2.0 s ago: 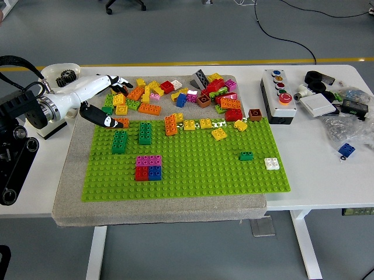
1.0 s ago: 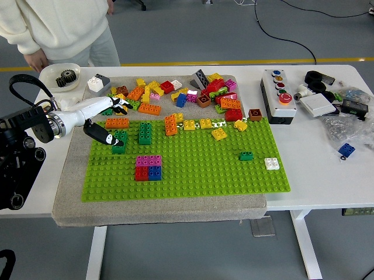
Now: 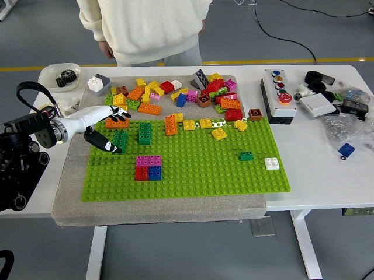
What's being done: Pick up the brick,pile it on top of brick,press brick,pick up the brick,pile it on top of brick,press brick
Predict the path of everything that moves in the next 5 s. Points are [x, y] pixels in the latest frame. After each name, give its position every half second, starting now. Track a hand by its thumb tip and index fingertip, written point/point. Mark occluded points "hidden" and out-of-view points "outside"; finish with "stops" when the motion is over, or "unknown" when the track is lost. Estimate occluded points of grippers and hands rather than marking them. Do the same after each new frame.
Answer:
white and black robot hand: [121, 152]/[131, 117] [121, 154]/[131, 120] [121, 156]/[131, 122] [120, 157]/[130, 124] [120, 158]/[130, 127] [120, 157]/[130, 127] [120, 158]/[127, 129] [120, 158]/[127, 129] stops
human hand on the left: [114, 55]/[111, 58] [138, 40]/[137, 44] outside outside outside outside outside outside outside outside outside
human hand on the right: [200, 32]/[202, 34] [228, 36]/[231, 37] outside outside outside outside outside outside outside outside outside

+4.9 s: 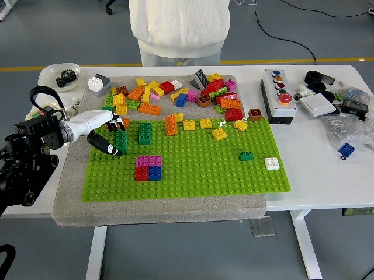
dark green 2x4 brick: [120, 143] [121, 143] [119, 144] [120, 142] [121, 138] [122, 135] [124, 135] [129, 139] [136, 142] [140, 144] [146, 149]
white and black robot hand: [122, 154]/[124, 130] [123, 154]/[124, 131] [122, 154]/[122, 132] [122, 153]/[122, 129] [123, 149]/[123, 125] [123, 146]/[123, 123] [125, 147]/[125, 123] [131, 151]/[131, 126] [138, 154]/[138, 128] [143, 157]/[143, 131] [148, 162]/[149, 136]

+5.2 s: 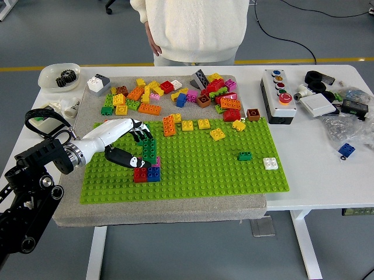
dark green 2x4 brick: [149, 151] [151, 156] [153, 161] stops
white and black robot hand: [151, 165]/[152, 138] [153, 170]/[154, 143] [154, 174]/[156, 148] stops

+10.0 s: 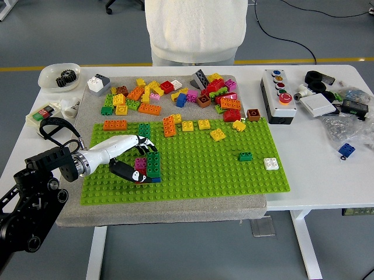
white and black robot hand: [151, 181]/[157, 151] [152, 181]/[157, 151] [154, 177]/[158, 148] [156, 167]/[158, 136] [155, 163]/[155, 135] [154, 161]/[151, 138] [155, 166]/[150, 146] [158, 174]/[152, 158] [159, 175]/[153, 159] [160, 176]/[154, 160] [161, 177]/[155, 161]

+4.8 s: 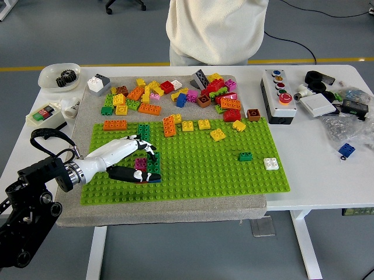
dark green 2x4 brick: [143, 135] [143, 135] [143, 135] [143, 135] [143, 135] [143, 135] [143, 135] [143, 135] [143, 135] [143, 135] [137, 153]
white and black robot hand: [161, 177]/[155, 160] [161, 177]/[155, 161] [161, 180]/[155, 163] [160, 180]/[154, 164] [161, 181]/[155, 164] [161, 182]/[156, 165] [158, 177]/[154, 161] [157, 166]/[152, 150] [154, 152]/[151, 135] [149, 136]/[146, 111] [141, 126]/[136, 97]
human hand on the left: outside outside outside outside outside outside outside outside outside [147, 120]/[137, 142] [140, 141]/[130, 164]

